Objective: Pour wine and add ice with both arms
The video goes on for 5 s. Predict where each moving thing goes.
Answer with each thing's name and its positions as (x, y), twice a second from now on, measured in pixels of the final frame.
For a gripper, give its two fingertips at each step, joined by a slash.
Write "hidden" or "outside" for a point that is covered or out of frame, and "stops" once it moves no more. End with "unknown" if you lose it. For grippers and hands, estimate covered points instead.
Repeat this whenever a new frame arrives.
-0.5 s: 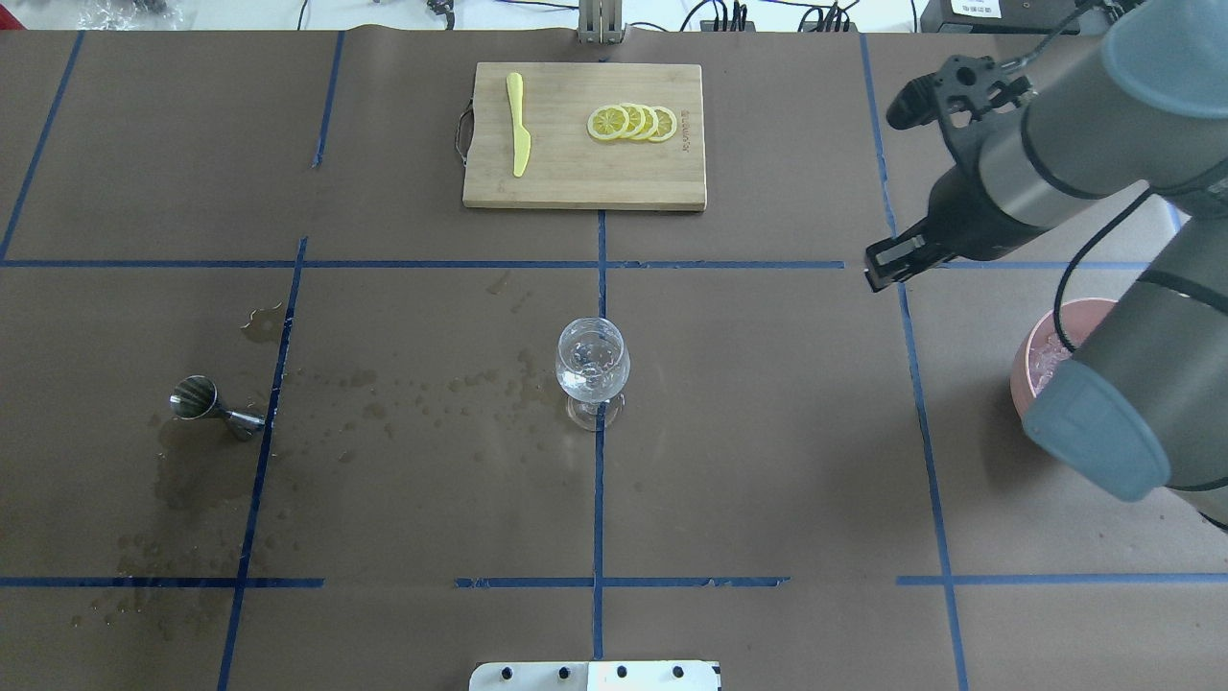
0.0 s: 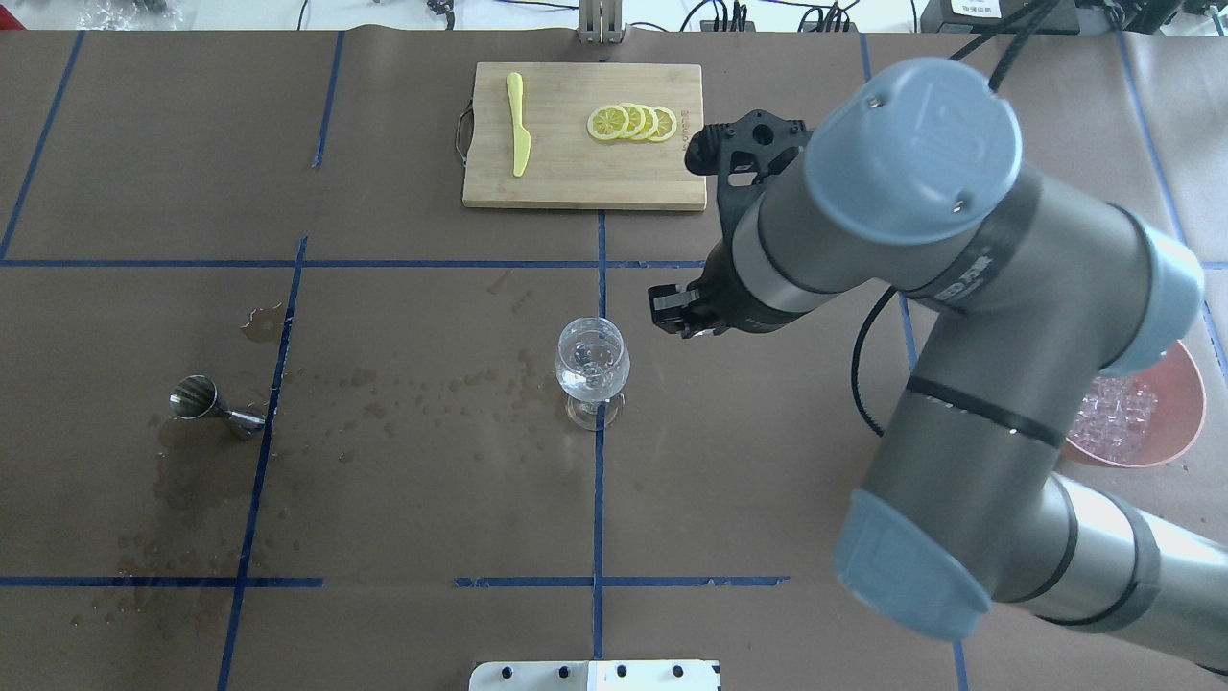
clear ice cube: (702, 332) hidden hidden hidden hidden hidden (593, 357) stops
robot's right gripper: (687, 331)/(710, 329) (603, 365)/(628, 363) (583, 353)/(608, 352) (578, 355)/(605, 353) (542, 362)/(633, 354) (592, 320)/(683, 310) (811, 226)/(893, 205) (1092, 202)/(1162, 168) outside outside outside

